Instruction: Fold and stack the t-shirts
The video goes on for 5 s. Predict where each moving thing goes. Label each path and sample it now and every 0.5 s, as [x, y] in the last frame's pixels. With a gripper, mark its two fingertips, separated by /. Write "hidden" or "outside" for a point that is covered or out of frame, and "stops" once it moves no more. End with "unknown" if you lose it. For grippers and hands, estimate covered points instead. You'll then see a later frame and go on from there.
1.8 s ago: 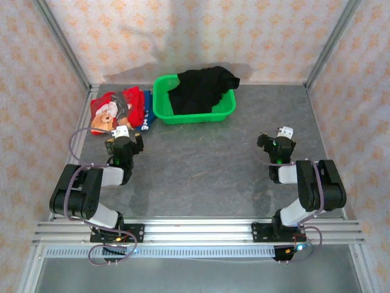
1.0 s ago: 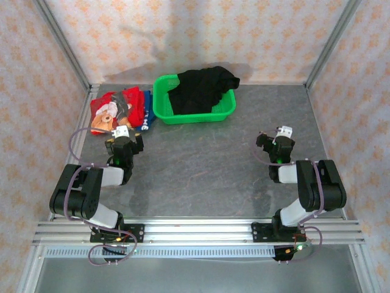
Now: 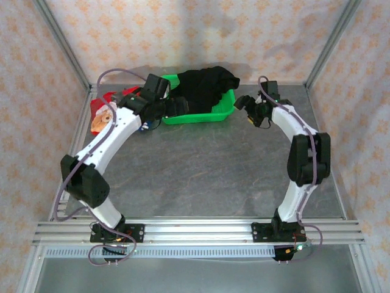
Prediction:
black t-shirt: [202, 89] [202, 90] [212, 120] [222, 129] [147, 95] [112, 90] [141, 118] [170, 146] [171, 158] stops
green plastic basket: [194, 99] [193, 100] [202, 132] [210, 142] [244, 124] [272, 112] [286, 109] [300, 106] stops
robot's left gripper: [160, 112]/[182, 107] [173, 102]/[193, 97] [181, 117]/[200, 116] [208, 138]/[208, 138] [180, 50]/[180, 50] [147, 82]/[147, 82] [167, 116]/[167, 116] [168, 132]/[174, 131] [128, 164]/[143, 151] [139, 198]/[143, 194] [140, 199]/[142, 197]
robot's right gripper: [236, 107]/[248, 118] [228, 111]/[229, 112] [242, 147]/[244, 148] [246, 159]/[248, 161] [262, 147]/[263, 150] [284, 141]/[284, 144] [290, 135]/[289, 138] [273, 110]/[271, 132] [218, 145]/[233, 158] [180, 184]/[192, 183] [174, 188]/[180, 188]

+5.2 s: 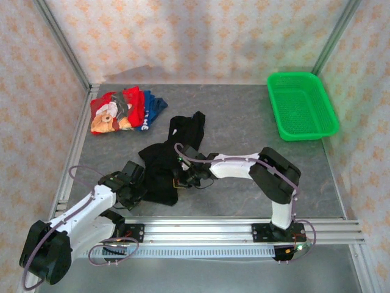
black t-shirt: [171, 157] [174, 160] [184, 152] [186, 115] [197, 99] [211, 90] [239, 107] [247, 130] [244, 137] [240, 138] [231, 138]
robot's left gripper: [140, 198]/[141, 198] [140, 194]/[140, 194] [136, 163]/[136, 163] [129, 79]/[129, 79] [104, 36]/[104, 36] [117, 31]/[117, 31] [47, 6]/[47, 6] [153, 110]/[163, 104] [191, 150]/[202, 146] [206, 151]/[208, 150] [158, 86]/[158, 86]
robot's right gripper: [176, 185]/[176, 185] [209, 157]/[209, 157] [240, 159]/[240, 159] [254, 82]/[254, 82] [307, 32]/[307, 32] [298, 21]/[298, 21] [271, 25]/[271, 25] [255, 67]/[255, 67] [262, 82]/[262, 82] [263, 91]/[263, 91] [263, 104]/[263, 104]

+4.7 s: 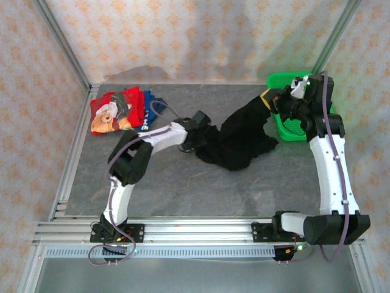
black t-shirt: [238, 137] [226, 139] [215, 140] [202, 128] [190, 128] [197, 137] [201, 138] [201, 139] [200, 139] [201, 140] [201, 136]
robot's left gripper: [196, 145]/[196, 145] [140, 56]/[140, 56] [182, 74]/[182, 74] [180, 78]/[180, 78] [137, 41]/[137, 41] [181, 59]/[181, 59] [175, 96]/[194, 93] [147, 166]/[161, 160] [158, 176]/[167, 172] [160, 176]/[161, 176] [148, 129]/[148, 129]
robot's right gripper: [262, 96]/[263, 96] [265, 106]/[265, 106] [265, 124]/[265, 124] [267, 127]/[267, 127] [272, 119]/[272, 119] [264, 120]/[264, 120] [268, 122]/[268, 122] [266, 134]/[266, 134] [266, 141]/[266, 141] [268, 144]/[268, 144] [278, 133]/[278, 133]

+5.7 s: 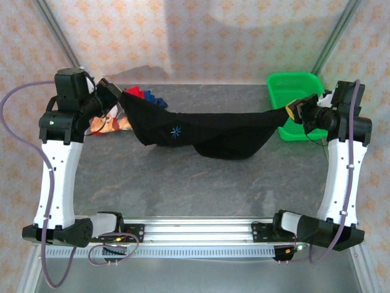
black t-shirt: [201, 128] [204, 130] [201, 127] [210, 99] [209, 91] [208, 92] [206, 109] [204, 126] [204, 129] stops
robot's left gripper: [117, 91]/[117, 91] [109, 72]/[109, 72] [107, 42]/[107, 42] [136, 22]/[136, 22] outside [138, 132]/[138, 132] [111, 176]/[124, 163] [129, 165]/[140, 153] [131, 163]/[141, 152] [133, 160]/[142, 151] [136, 157]/[139, 154]
robot's right gripper: [288, 108]/[288, 108] [287, 113]/[287, 113] [295, 98]/[295, 98] [287, 47]/[287, 47] [298, 22]/[298, 22] [271, 138]/[271, 138] [274, 160]/[280, 174] [255, 191]/[260, 200] [250, 188]/[256, 195] [250, 183]/[255, 188] [254, 186]/[254, 186]

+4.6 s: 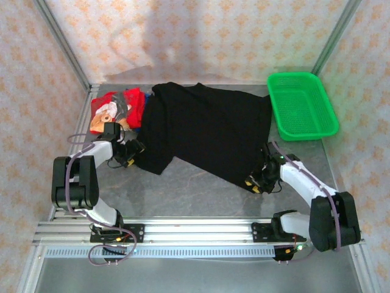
black t-shirt: [204, 129] [204, 129] [204, 129] [204, 129] [204, 130] [204, 130] [204, 131] [206, 133] [202, 122] [191, 96] [193, 84]
robot's left gripper: [133, 160]/[142, 150] [136, 157]/[138, 156] [124, 167]/[134, 157] [124, 170]/[132, 162] [126, 169]/[126, 169] [126, 169]/[126, 169] [126, 169]/[126, 169] [128, 170]/[128, 170] [122, 133]/[122, 133] [80, 24]/[80, 24] outside
robot's right gripper: [249, 184]/[253, 188] [255, 183]/[255, 183] [267, 183]/[267, 183] [261, 182]/[264, 186] [249, 185]/[255, 190] [248, 188]/[253, 192] [268, 185]/[268, 185] [273, 196]/[273, 196] [269, 164]/[269, 164] [286, 76]/[286, 76] [300, 19]/[300, 19]

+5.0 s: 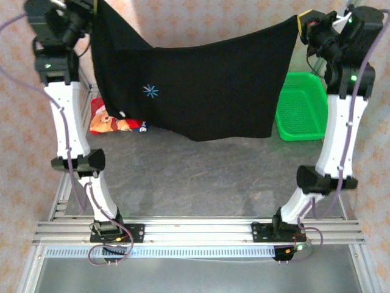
black t-shirt: [194, 84] [202, 81] [188, 89] [202, 134] [201, 146] [201, 150] [202, 149] [202, 153] stops
robot's left gripper: outside [111, 0]/[111, 0] [101, 57]/[101, 57] [117, 177]/[117, 177] [111, 191]/[111, 191] [114, 199]/[114, 199] [113, 183]/[113, 183] [111, 204]/[119, 190] [112, 203]/[122, 188] [118, 206]/[128, 193] [120, 204]/[125, 198]
robot's right gripper: [300, 17]/[300, 17] [313, 24]/[313, 24] [300, 78]/[300, 79] [281, 173]/[281, 173] [282, 188]/[282, 189] [279, 199]/[279, 199] [281, 193]/[281, 193] [278, 190]/[283, 201] [272, 191]/[278, 203] [260, 201]/[268, 210] [259, 204]/[264, 209]

